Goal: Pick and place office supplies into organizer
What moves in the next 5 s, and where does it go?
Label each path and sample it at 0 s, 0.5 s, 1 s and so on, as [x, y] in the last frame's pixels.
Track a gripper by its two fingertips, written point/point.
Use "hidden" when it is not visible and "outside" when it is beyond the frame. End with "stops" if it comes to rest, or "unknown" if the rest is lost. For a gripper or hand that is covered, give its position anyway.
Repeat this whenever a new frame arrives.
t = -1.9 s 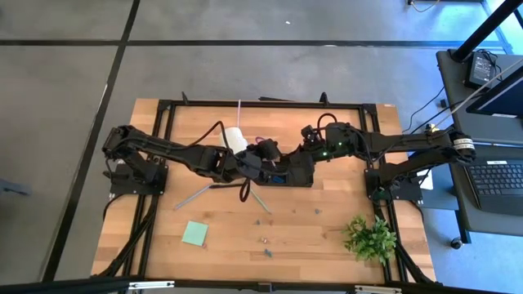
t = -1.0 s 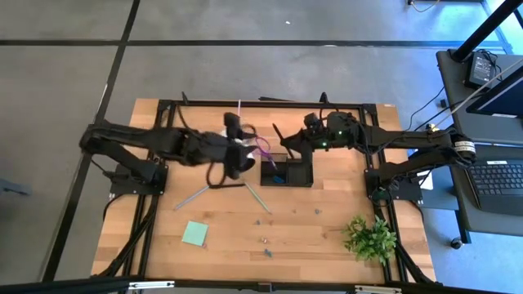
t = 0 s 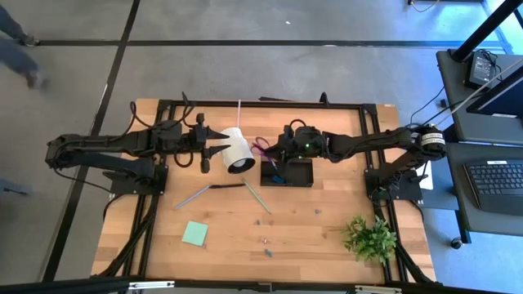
black pen: [270, 158] [275, 163] [277, 163] [279, 162] stops
robot's left gripper: [229, 137]/[230, 145] [229, 137]/[230, 145] [229, 138]/[230, 145] [229, 138]/[230, 145] [229, 138]/[230, 145] [229, 138]/[230, 145] [228, 145]/[228, 152] [219, 173]/[219, 180] [206, 182]/[208, 189] [201, 186]/[204, 193] [198, 189]/[202, 194]
robot's right gripper: [264, 154]/[264, 152] [265, 159]/[265, 157] [269, 159]/[270, 157] [270, 160]/[270, 157] [270, 161]/[271, 158] [276, 156]/[277, 153] [290, 155]/[292, 152] stops

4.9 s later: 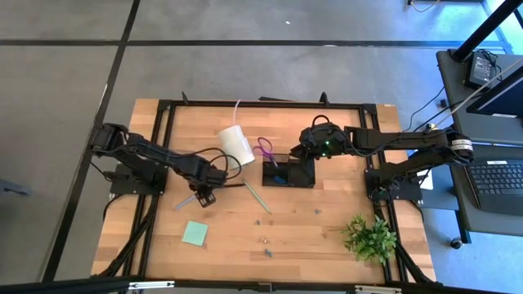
light blue pen: [192, 197] [192, 197] [192, 197] [192, 198] [201, 204] [228, 197] [260, 151] [275, 144] [275, 148] [275, 153] [277, 156]
robot's left gripper: [199, 188]/[202, 194] [199, 190]/[201, 194] [199, 191]/[200, 193] [199, 192]/[200, 193] [205, 201]/[206, 201] [238, 195]/[238, 196] [260, 142]/[260, 143] [277, 140]/[277, 140] [280, 145]/[280, 146] [278, 152]/[278, 152] [276, 153]/[276, 155]
robot's right gripper: [289, 154]/[291, 151] [289, 154]/[291, 151] [289, 154]/[291, 151] [289, 154]/[291, 151] [290, 154]/[291, 151] [289, 154]/[290, 151] [294, 155]/[295, 152] [298, 153]/[299, 150] stops

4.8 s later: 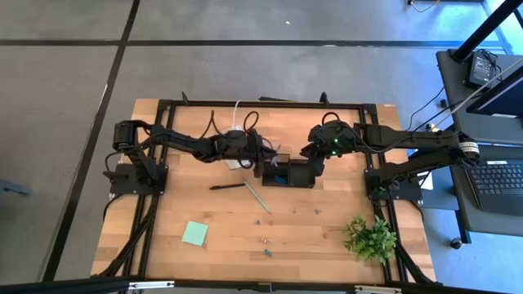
light blue pen: [275, 154] [282, 158] [286, 161] stops
light green pencil: [257, 197] [257, 197] [257, 197] [257, 197] [257, 197] [257, 197] [257, 197] [256, 198] [253, 199] [244, 205] hidden
black pen: [227, 186] [227, 186] [227, 186] [227, 186] [227, 186] [227, 186] [227, 186] [227, 187] [226, 188] [220, 191] [217, 192]
robot's left gripper: [276, 153]/[277, 154] [276, 155]/[277, 157] [278, 157]/[278, 161] [265, 182]/[263, 189] [258, 182]/[255, 189] [261, 187]/[257, 193] [259, 196]/[254, 202] [258, 197]/[254, 203] [255, 200]/[252, 204] [242, 204]/[239, 208] [239, 206]/[236, 209]

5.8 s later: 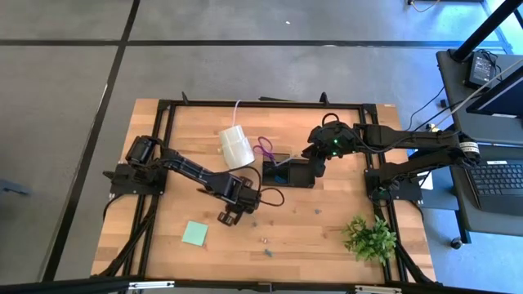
light green pencil: hidden hidden hidden hidden [270, 167] [266, 149] [277, 145] [288, 141] stops
robot's left gripper: [238, 206]/[237, 207] [238, 205]/[238, 206] [245, 203]/[245, 203] [256, 188]/[256, 188] [269, 164]/[268, 164] [274, 155]/[273, 156] [288, 154]/[288, 154] [292, 152]/[292, 152] [294, 148]/[293, 148] stops
robot's right gripper: [301, 155]/[302, 152] [301, 155]/[302, 152] [301, 155]/[302, 152] [301, 156]/[302, 154] [294, 147]/[296, 146] [290, 128]/[293, 124] [289, 128]/[290, 120] [283, 134]/[283, 125] [283, 133]/[284, 126] [283, 132]/[283, 127] [283, 127]/[283, 126]

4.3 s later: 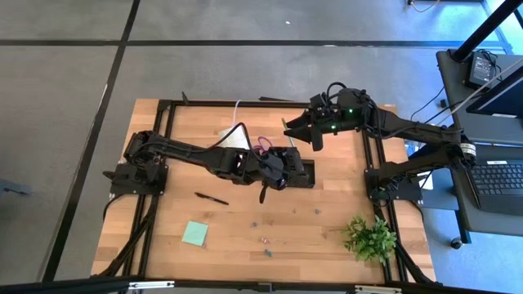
light green pencil: [290, 139] [290, 139] [291, 140] [287, 139] [280, 139] [273, 139] [270, 150] [271, 160] stops
robot's left gripper: [294, 148]/[294, 148] [294, 147]/[294, 147] [297, 147]/[295, 146] [292, 147]/[287, 151] [266, 146]/[264, 154] [247, 136]/[247, 144] [235, 134]/[236, 141] stops
robot's right gripper: [283, 133]/[283, 126] [283, 128]/[283, 126] [283, 126]/[283, 125] [283, 114]/[283, 114] [284, 106]/[284, 105] [262, 127]/[263, 126] [252, 152]/[252, 151] [255, 155]/[255, 154] [260, 158]/[260, 157] [259, 152]/[260, 152] [260, 154]/[260, 153]

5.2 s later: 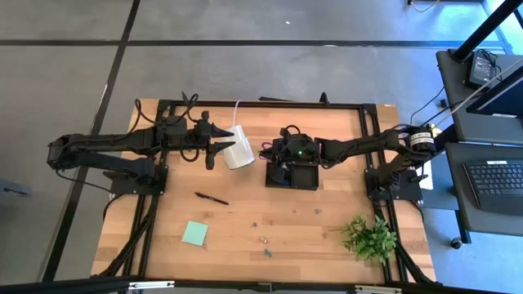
robot's left gripper: [234, 135]/[235, 142] [234, 135]/[235, 142] [234, 135]/[235, 142] [234, 135]/[235, 142] [231, 149]/[231, 156] [210, 174]/[208, 181] [203, 188]/[201, 197] [205, 191]/[202, 199] [204, 194]/[202, 201] stops
robot's right gripper: [260, 154]/[260, 153] [258, 156]/[259, 154] [260, 157]/[260, 155] [259, 158]/[261, 151] [273, 146]/[276, 138] [281, 143]/[284, 135] stops

